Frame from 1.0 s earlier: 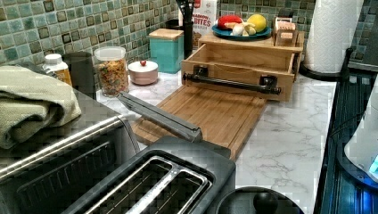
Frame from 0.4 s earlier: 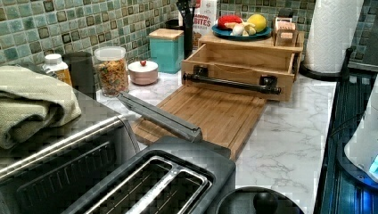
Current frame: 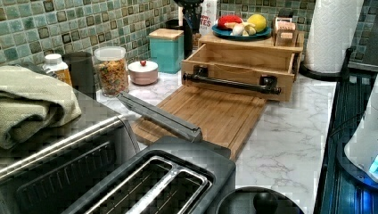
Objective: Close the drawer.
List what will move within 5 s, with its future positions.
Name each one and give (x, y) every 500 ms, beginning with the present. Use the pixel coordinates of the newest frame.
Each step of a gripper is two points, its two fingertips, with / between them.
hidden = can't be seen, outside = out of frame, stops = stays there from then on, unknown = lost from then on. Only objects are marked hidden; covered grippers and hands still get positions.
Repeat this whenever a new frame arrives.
wooden drawer with black handle: (241, 72) (241, 72) (241, 72) (241, 72) (241, 72) (241, 72) (244, 67) (247, 60) (250, 54) stops
black robot gripper: (195, 33)/(197, 32) (200, 48)/(202, 47) (191, 62)/(194, 61) (201, 83)/(203, 82) (217, 104)/(219, 102) (224, 102)/(226, 100) (227, 96)/(228, 95) (232, 87)/(233, 85) (236, 77)/(237, 76) (237, 76)/(238, 74) (235, 74)/(236, 72)

